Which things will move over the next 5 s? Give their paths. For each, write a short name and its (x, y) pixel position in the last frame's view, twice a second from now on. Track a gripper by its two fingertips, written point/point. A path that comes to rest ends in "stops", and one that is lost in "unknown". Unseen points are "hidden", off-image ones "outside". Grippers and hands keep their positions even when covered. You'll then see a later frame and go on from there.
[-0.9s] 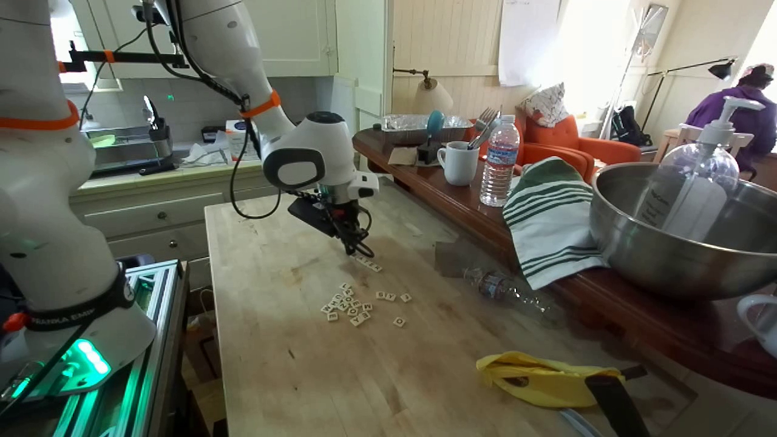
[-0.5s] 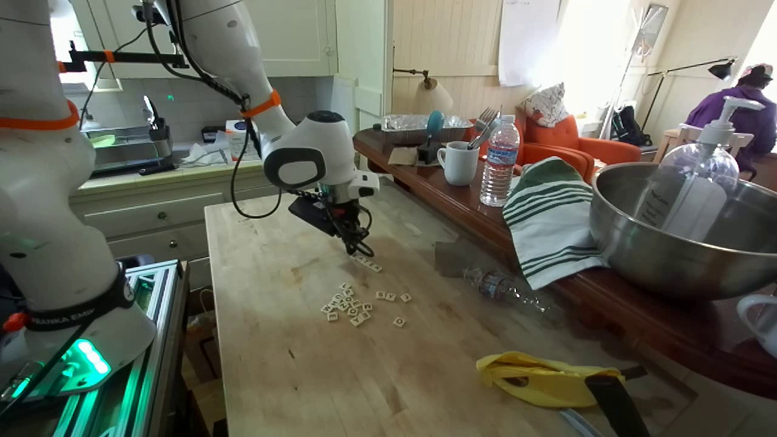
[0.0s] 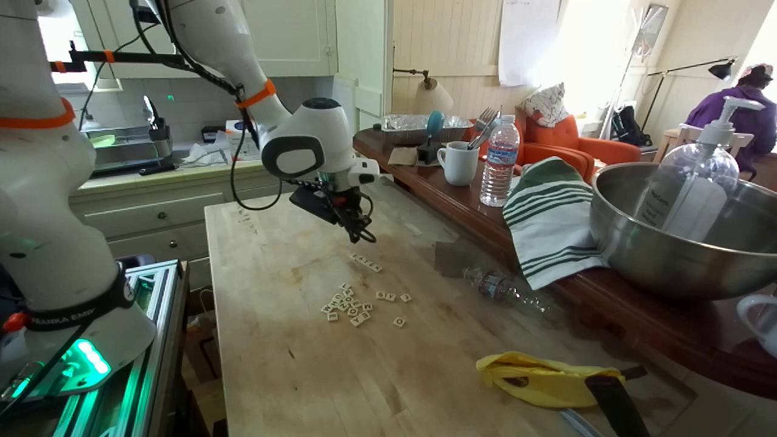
small cream letter tile: (390, 296) (390, 296) (390, 296) (390, 296) (390, 296) (390, 296) (393, 296) (394, 291) (392, 283) (391, 279) (390, 277)
gripper: (356, 240)/(356, 240) (370, 253)/(370, 253) (383, 280)/(382, 279) (388, 286)/(387, 286) (395, 290)/(395, 289) (399, 296)/(399, 296) (400, 294)/(400, 294) (399, 288)/(399, 288) (397, 282)/(396, 281) (395, 278)/(395, 278) (394, 275)/(393, 275)

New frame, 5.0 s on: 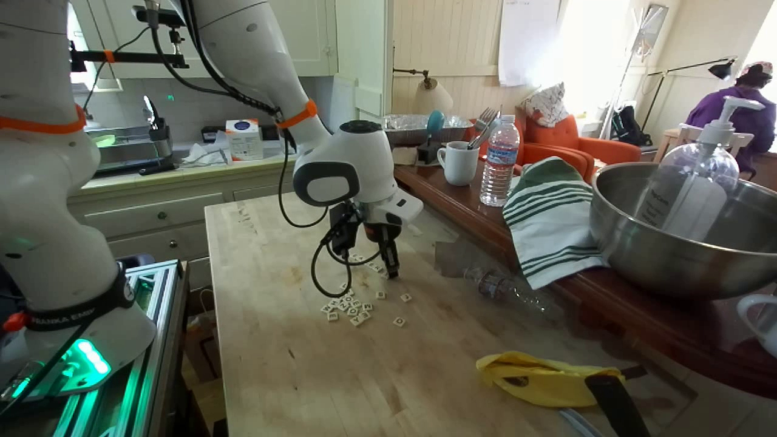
gripper: (394, 275)/(393, 275) (393, 275)/(393, 275) (393, 275)/(393, 275) (392, 273)/(392, 273) (392, 273)/(392, 273) (391, 273)/(391, 273) (389, 273)/(389, 272) (388, 273)/(388, 273) (390, 270)/(389, 270) (389, 255)/(389, 255) (374, 252)/(368, 246)

